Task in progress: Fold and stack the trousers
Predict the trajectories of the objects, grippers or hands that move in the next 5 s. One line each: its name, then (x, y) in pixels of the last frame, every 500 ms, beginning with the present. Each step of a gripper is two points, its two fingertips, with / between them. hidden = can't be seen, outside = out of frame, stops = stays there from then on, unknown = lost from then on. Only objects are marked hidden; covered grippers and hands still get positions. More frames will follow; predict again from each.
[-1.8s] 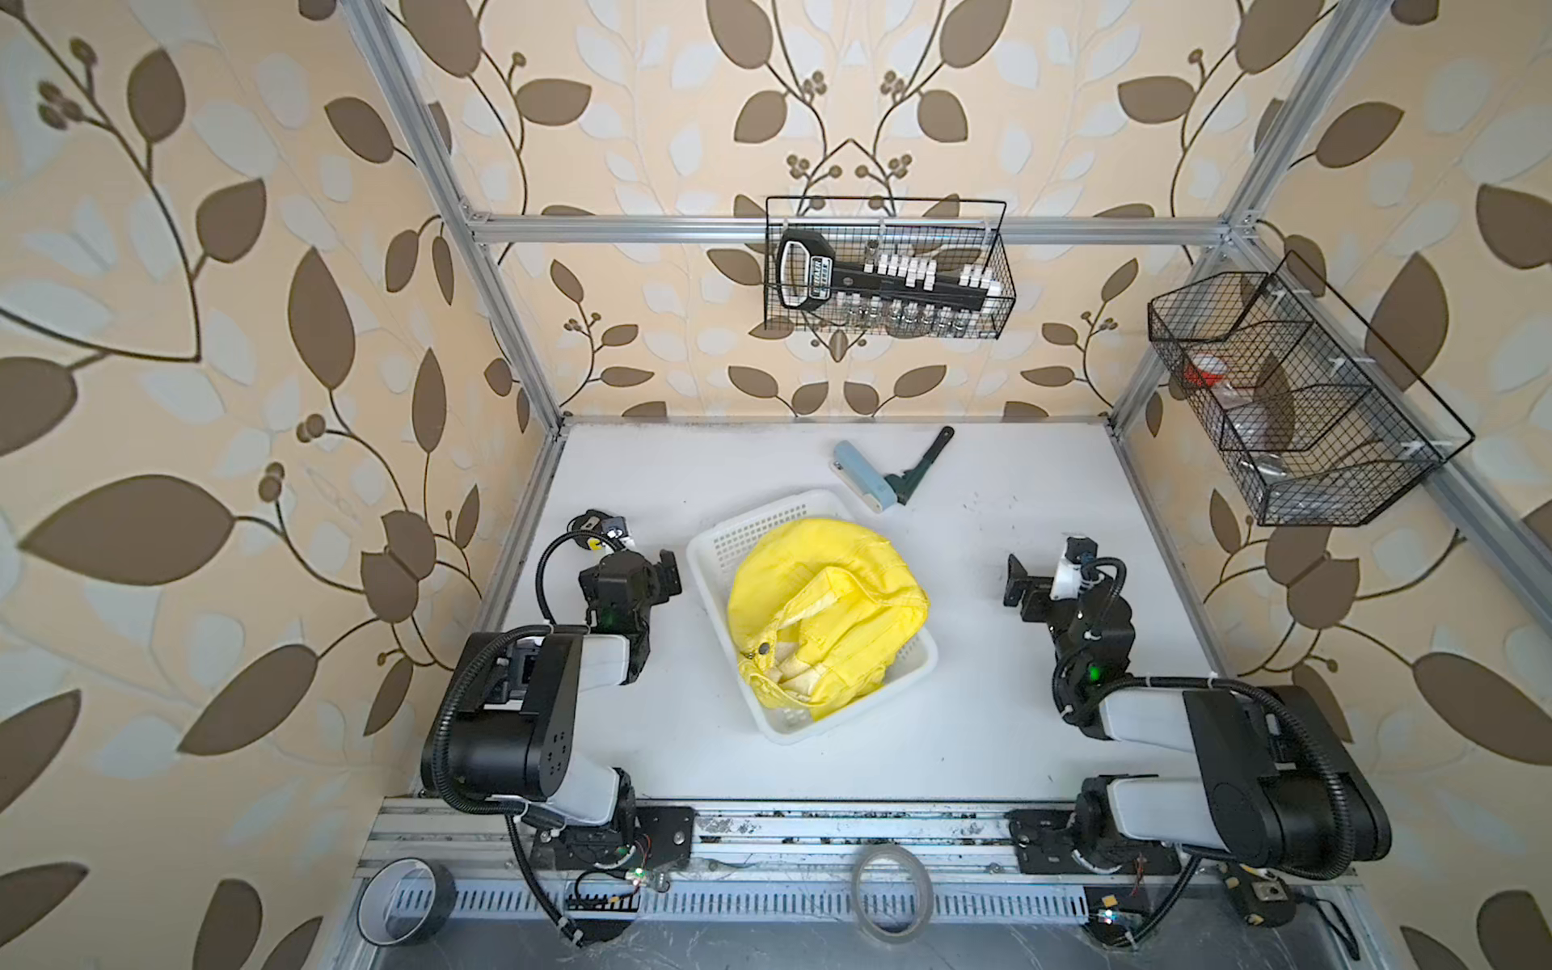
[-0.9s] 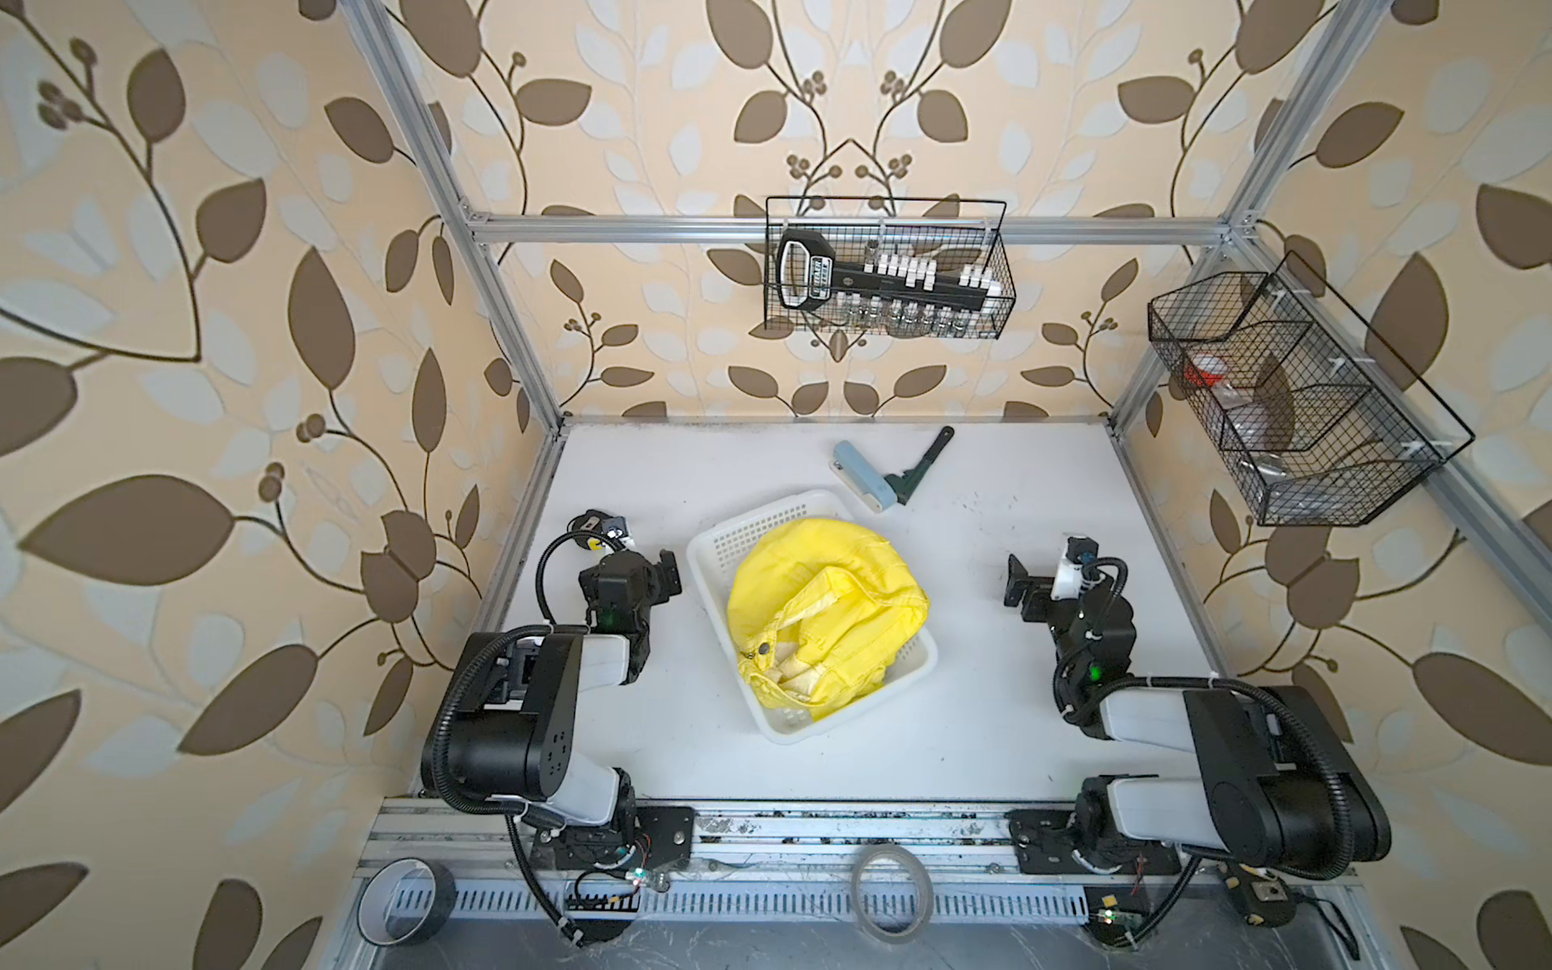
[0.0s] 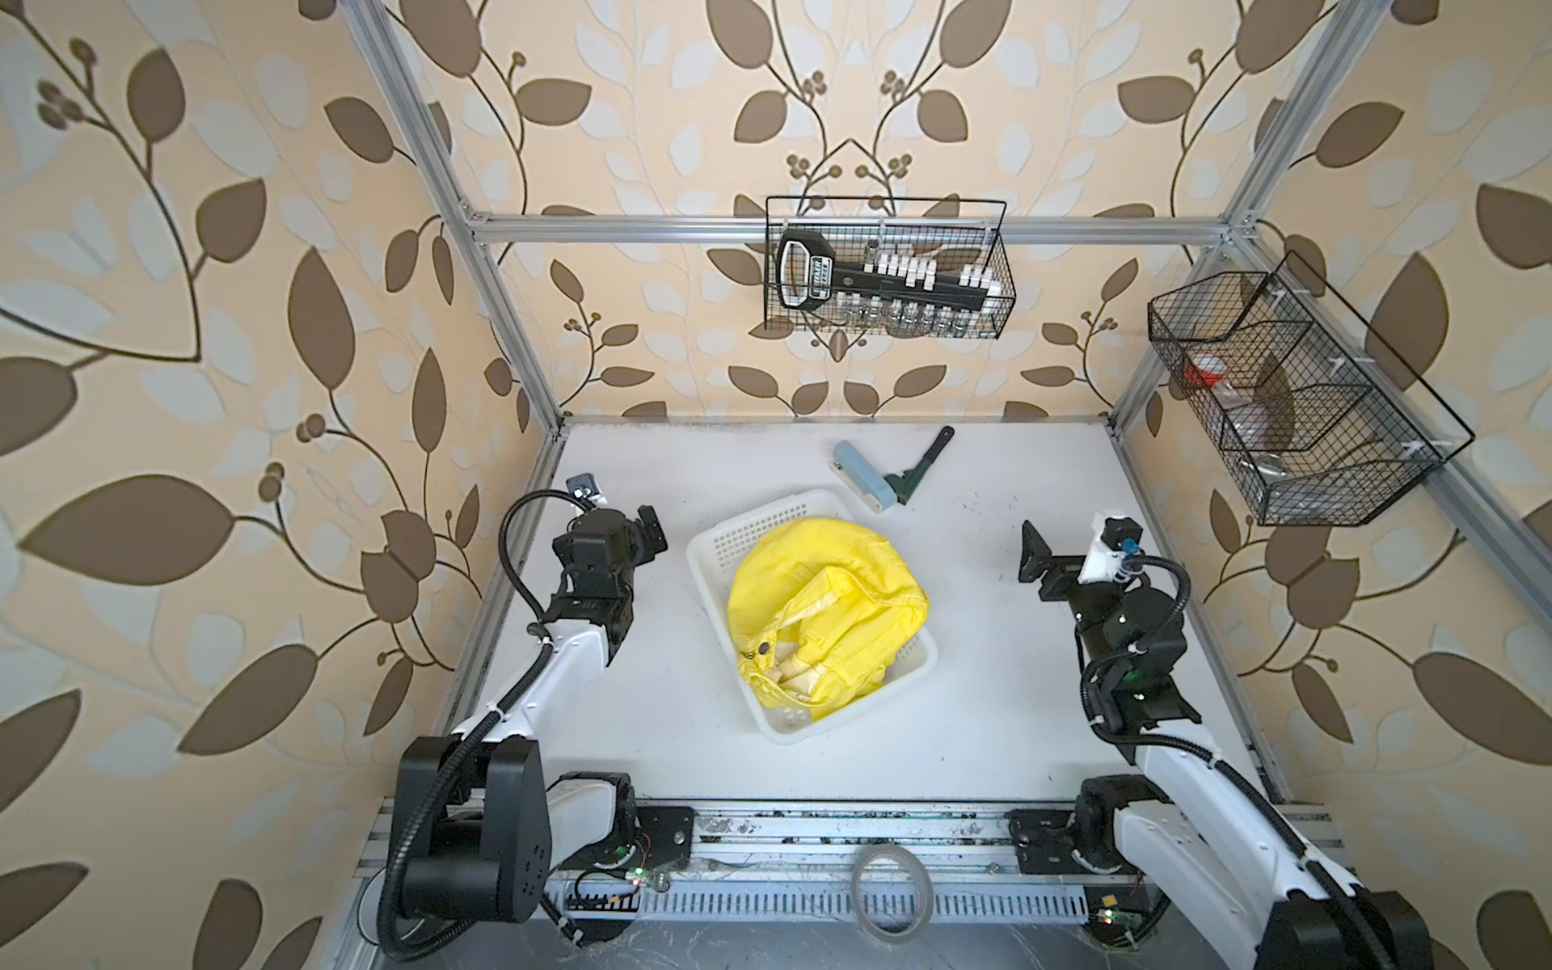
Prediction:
yellow trousers: (824, 614) (824, 614) (823, 614) (821, 612) (816, 606) (829, 571) (928, 487) (1094, 449) (1065, 502) (941, 582) (924, 616)
white plastic basket: (810, 614) (810, 614) (810, 614) (809, 612) (806, 608) (800, 580) (775, 532) (729, 491) (711, 469) (715, 453) (715, 449)
robot's left gripper: (584, 531)/(643, 511) (657, 490)/(715, 496) (728, 512)/(770, 537) (733, 522)/(758, 541) (734, 521)/(743, 530) (725, 523)/(733, 529) (662, 515)/(671, 517) (617, 509)/(627, 508) (605, 499)/(614, 497) (614, 479)/(623, 477) (611, 468)/(631, 464)
robot's right gripper: (1024, 524)/(1090, 522) (927, 566)/(976, 520) (850, 670)/(863, 600) (830, 672)/(828, 605) (814, 655)/(813, 625) (835, 571)/(836, 567) (967, 461)/(972, 457) (1180, 376)/(1188, 373) (1136, 422)/(1143, 419) (952, 577)/(955, 574) (883, 654)/(887, 647)

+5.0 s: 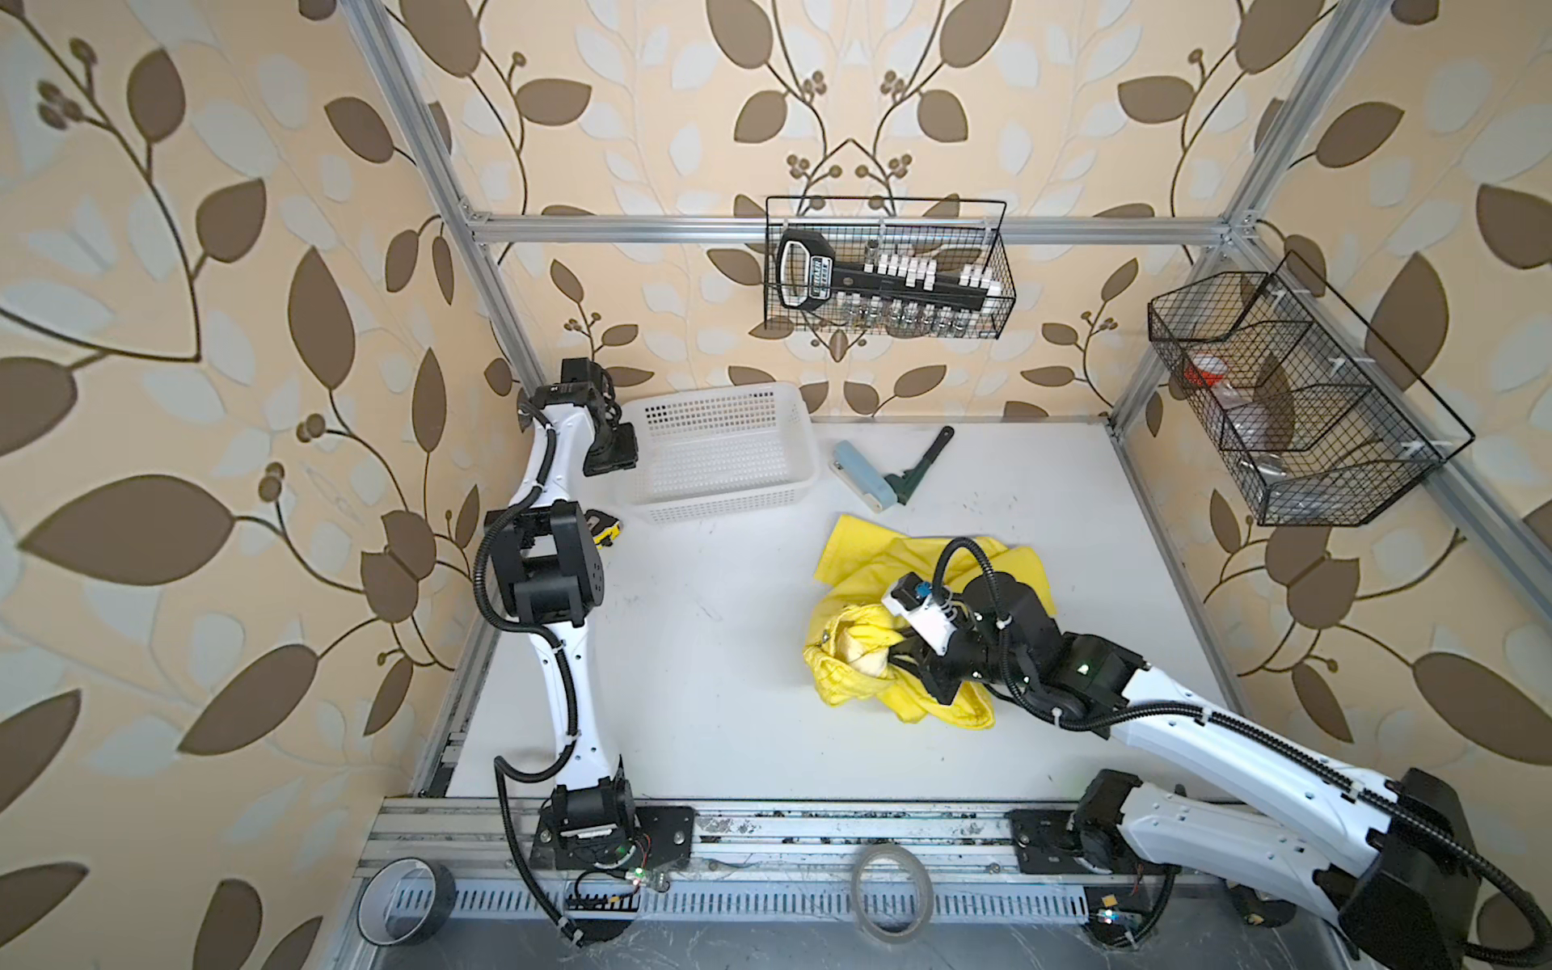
yellow trousers: (924, 616) (893, 644) (871, 664) (871, 664) (871, 664) (871, 664) (871, 664) (871, 664) (861, 650) (845, 626) (839, 610)
robot's left gripper: (611, 468)/(631, 464) (606, 468)/(648, 455) (698, 568)/(752, 564) (728, 647)/(787, 653) (816, 679)/(871, 704) (837, 695)/(879, 713) (854, 698)/(888, 715) (859, 708)/(861, 709) (813, 637)/(815, 638) (738, 541)/(740, 542) (707, 504)/(708, 505)
robot's right gripper: (883, 654)/(887, 647) (841, 696)/(854, 663) (938, 607)/(976, 589) (919, 654)/(958, 646) (901, 653)/(912, 651) (885, 659)/(890, 658) (879, 654)/(883, 654) (879, 655)/(883, 655) (920, 600)/(942, 599) (988, 573)/(1031, 579) (948, 565)/(992, 550)

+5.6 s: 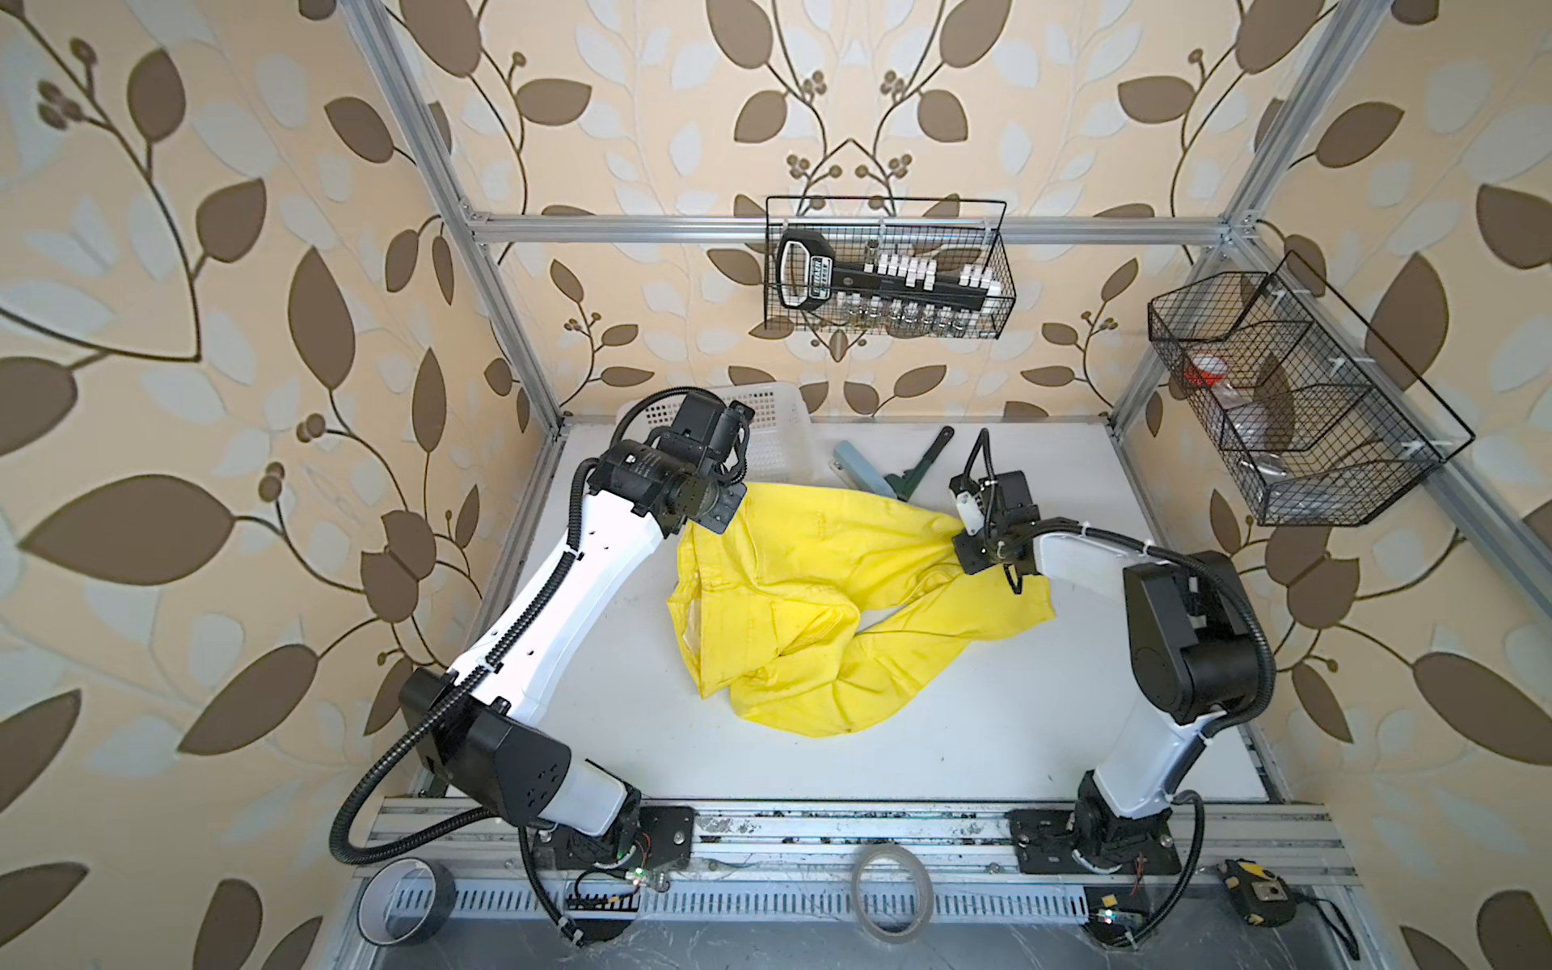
yellow trousers: (839, 599) (936, 492) (897, 531) (880, 592) (855, 621) (849, 623) (849, 623) (849, 623) (849, 623) (854, 587) (837, 577)
robot's left gripper: (706, 491)/(708, 492) (755, 391)/(756, 392) (714, 464)/(715, 465) (630, 564)/(632, 564) (582, 552)/(584, 553) (589, 548)/(591, 549) (599, 551)/(601, 552) (602, 552)/(604, 552) (601, 549)/(603, 549) (580, 501)/(582, 502) (572, 469)/(574, 469)
robot's right gripper: (967, 544)/(968, 543) (1115, 430)/(1117, 430) (1002, 543)/(1003, 543) (920, 668)/(921, 662) (903, 667)/(924, 624) (988, 566)/(1034, 579) (996, 541)/(1033, 558) (1003, 543)/(1027, 553) (1024, 543)/(1025, 543) (1129, 501)/(1130, 501) (1106, 495)/(1106, 496)

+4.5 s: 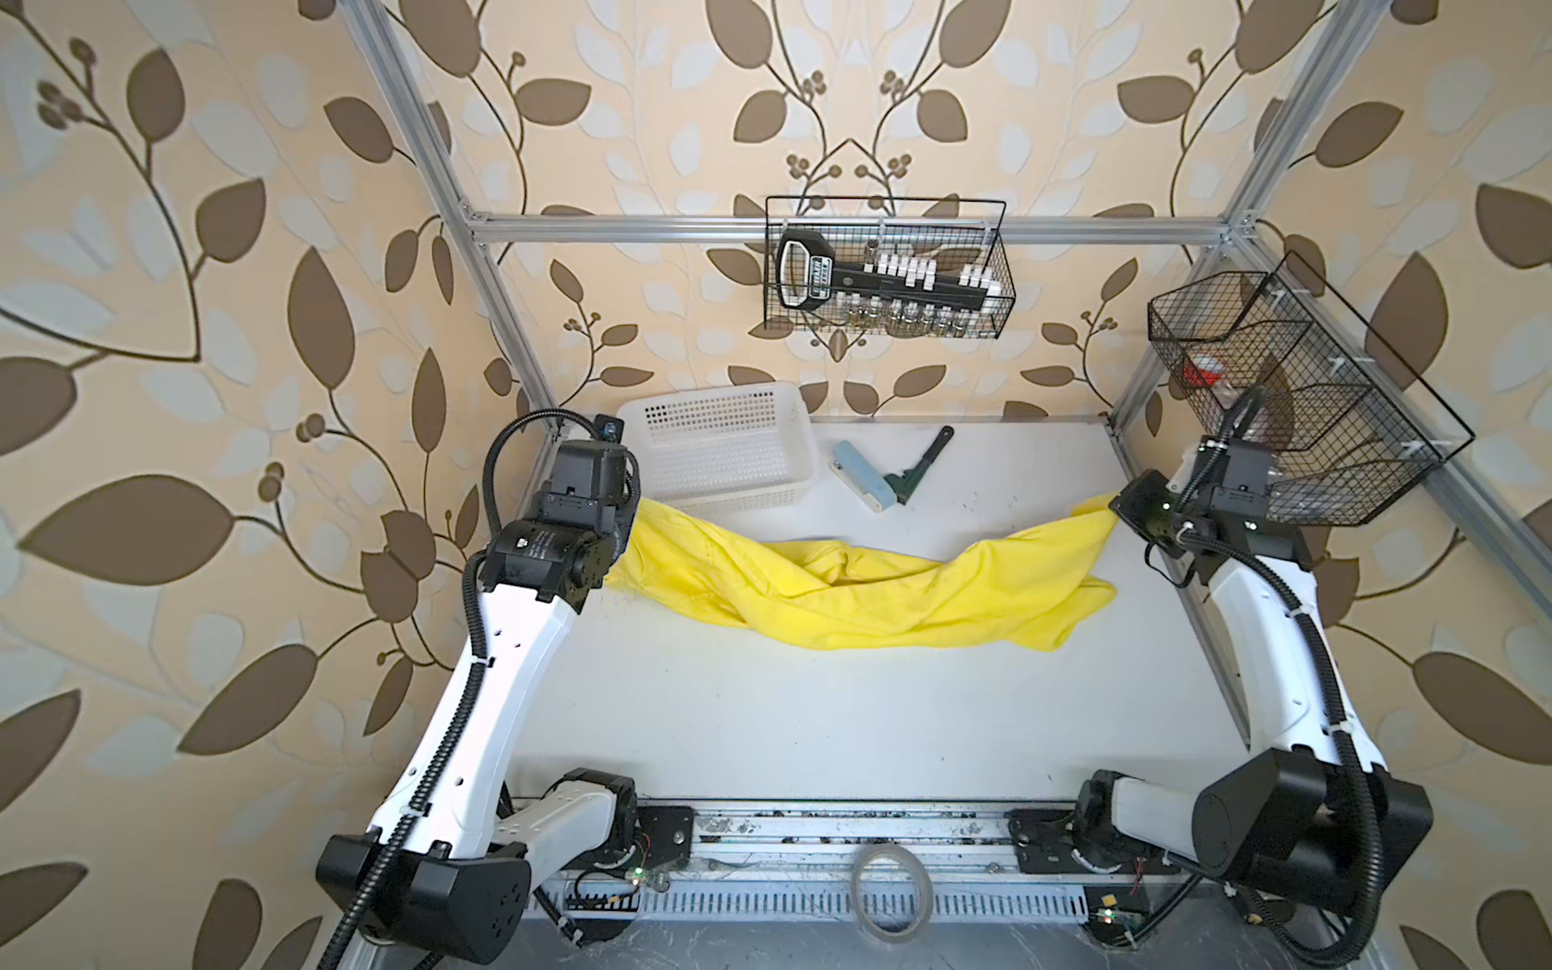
yellow trousers: (854, 587) (837, 577) (824, 546) (812, 492) (807, 559) (816, 600) (825, 622) (835, 640) (839, 651) stops
robot's left gripper: (580, 501)/(582, 502) (572, 469)/(574, 469) (554, 469)/(556, 469) (537, 404)/(539, 404) (536, 515)/(538, 515) (518, 587)/(520, 586) (523, 624)/(524, 622) (551, 665)/(558, 655) (517, 674)/(537, 638) (619, 655)/(646, 621) (645, 666)/(670, 638)
robot's right gripper: (1129, 501)/(1130, 501) (1106, 495)/(1106, 496) (1144, 409)/(1145, 410) (1220, 320)/(1220, 321) (1164, 489)/(1164, 490) (1164, 627)/(1164, 628) (1179, 635)/(1180, 636) (1211, 656)/(1214, 662) (1190, 629)/(1205, 663) (995, 600)/(1036, 624) (994, 676)/(1035, 701)

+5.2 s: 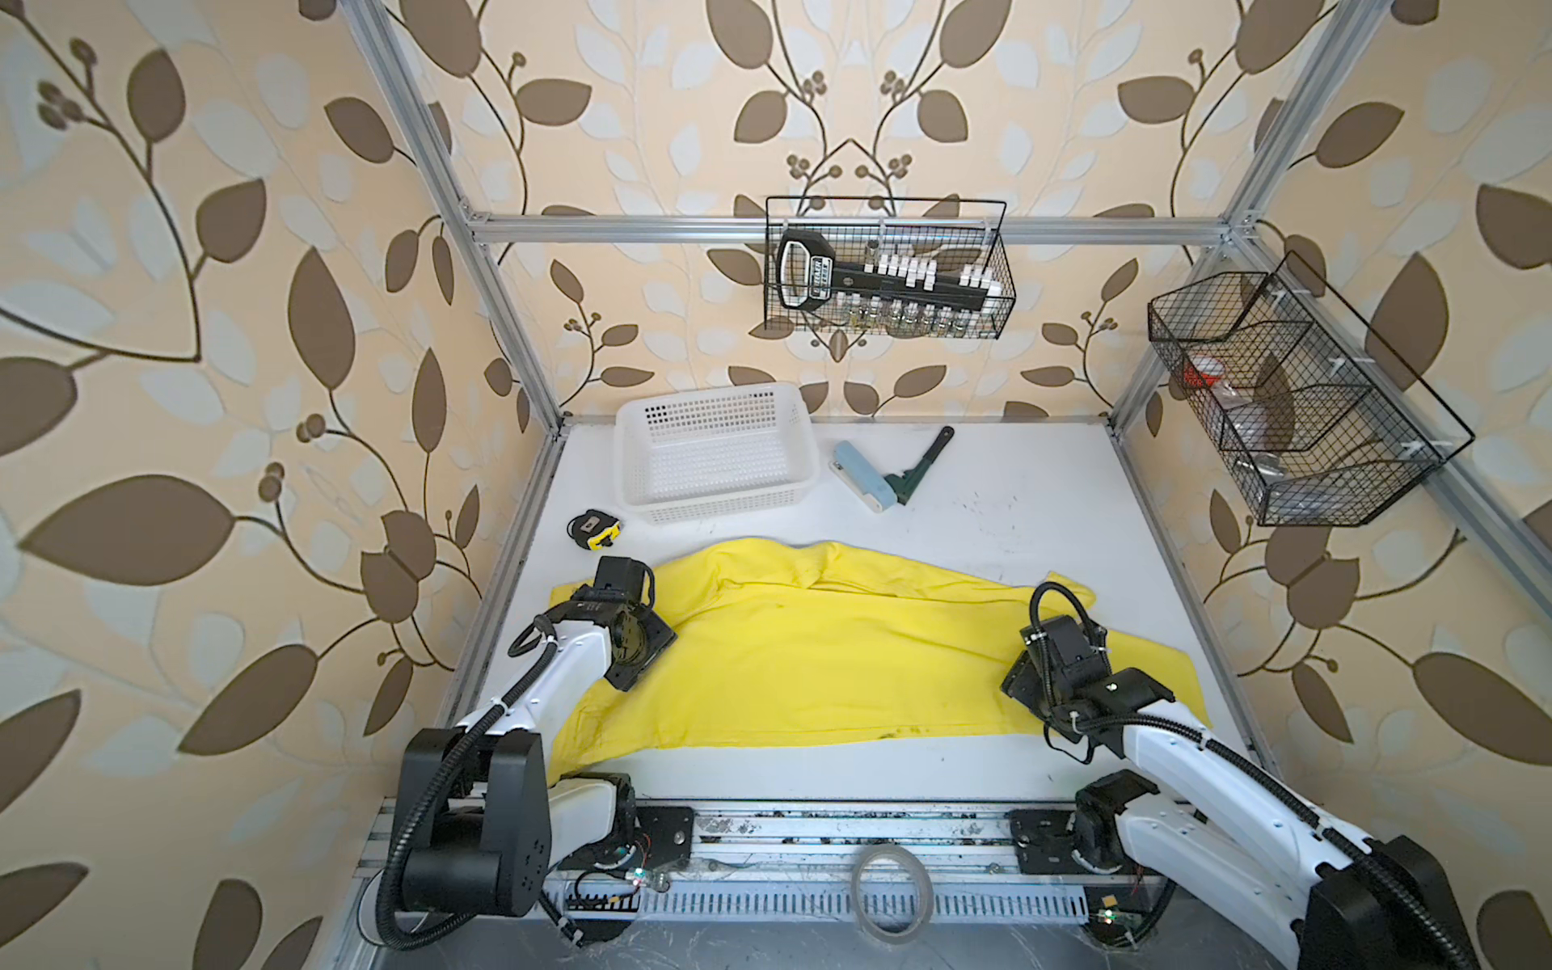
robot's left gripper: (634, 668)/(661, 640) (624, 661)/(652, 632) (619, 614)/(654, 584) (617, 603)/(663, 568) (620, 601)/(670, 565) (613, 602)/(663, 566) (601, 613)/(650, 576) (626, 602)/(636, 593) (623, 584)/(623, 584) (597, 600)/(598, 599) (615, 648)/(615, 648)
robot's right gripper: (1012, 679)/(1052, 708) (1013, 663)/(1048, 685) (944, 683)/(971, 689) (956, 697)/(984, 710) (998, 672)/(1034, 698) (1033, 575)/(1083, 597) (1033, 590)/(1063, 600) (1046, 575)/(1050, 576) (1091, 504)/(1095, 506) (1089, 498)/(1092, 501) (1080, 527)/(1084, 530)

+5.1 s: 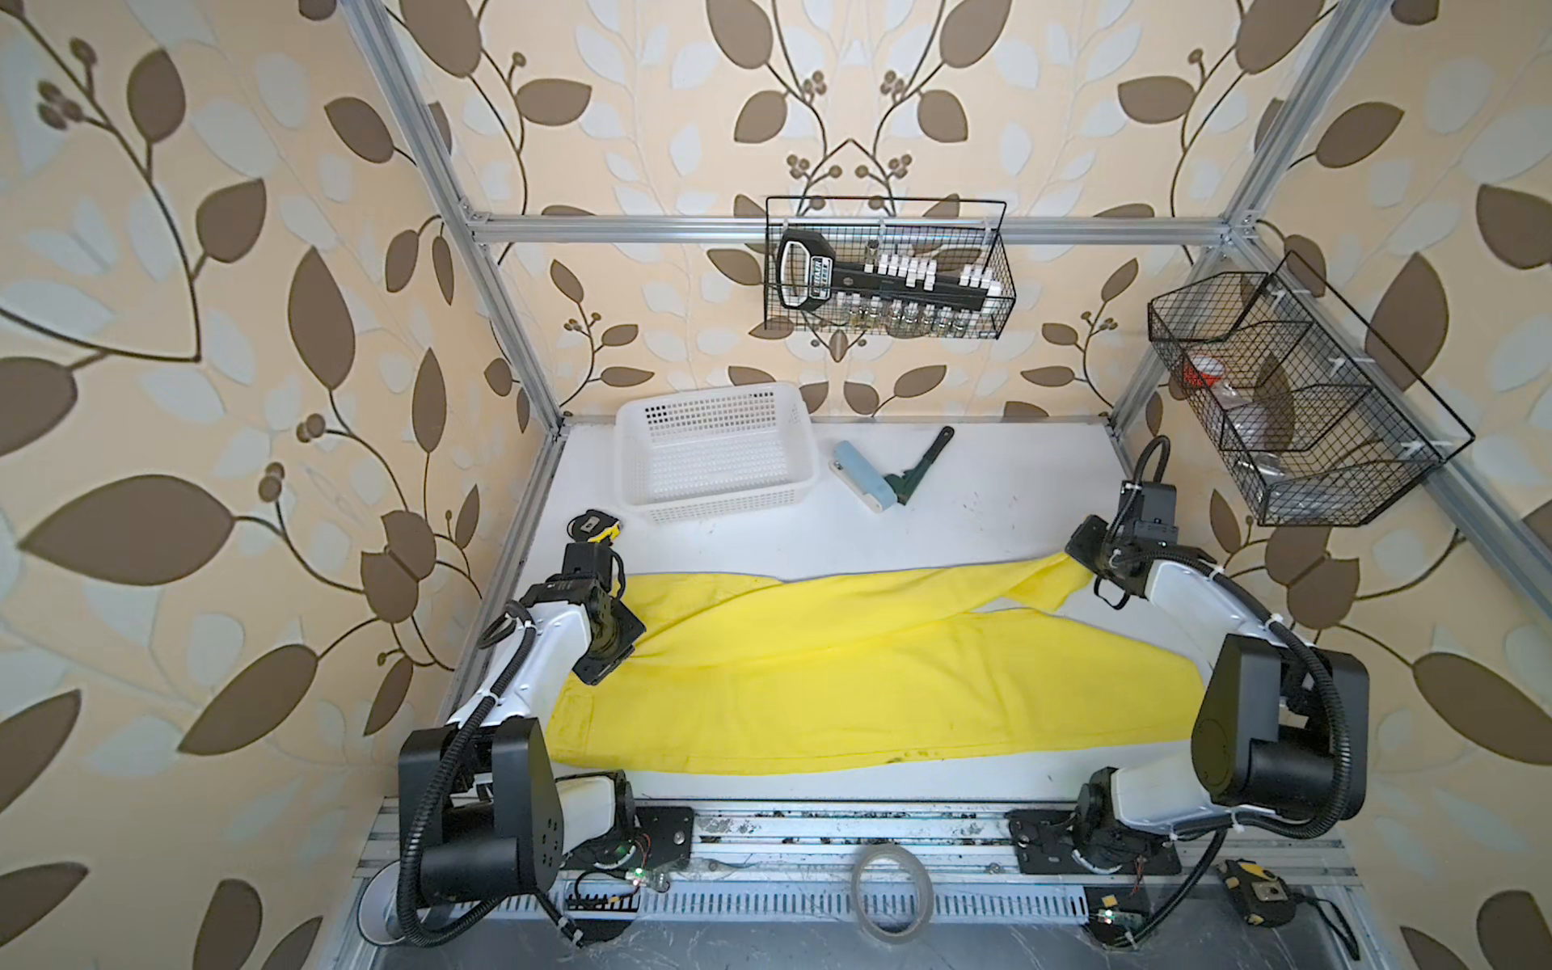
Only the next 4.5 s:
robot's left gripper: (616, 655)/(617, 655) (569, 630)/(608, 590) (556, 623)/(585, 578) (556, 622)/(577, 588) (569, 589)/(569, 588) (561, 557)/(561, 557) (555, 555)/(556, 555) (536, 550)/(537, 550) (531, 557)/(557, 521) (610, 602)/(645, 566)
robot's right gripper: (1083, 544)/(1086, 546) (1086, 582)/(1089, 585) (1079, 605)/(1083, 608) (1063, 603)/(1067, 606) (1064, 602)/(1068, 604) (1081, 563)/(1085, 566) (1074, 532)/(1081, 537) (1065, 504)/(1095, 522) (987, 528)/(1020, 547) (972, 529)/(982, 536)

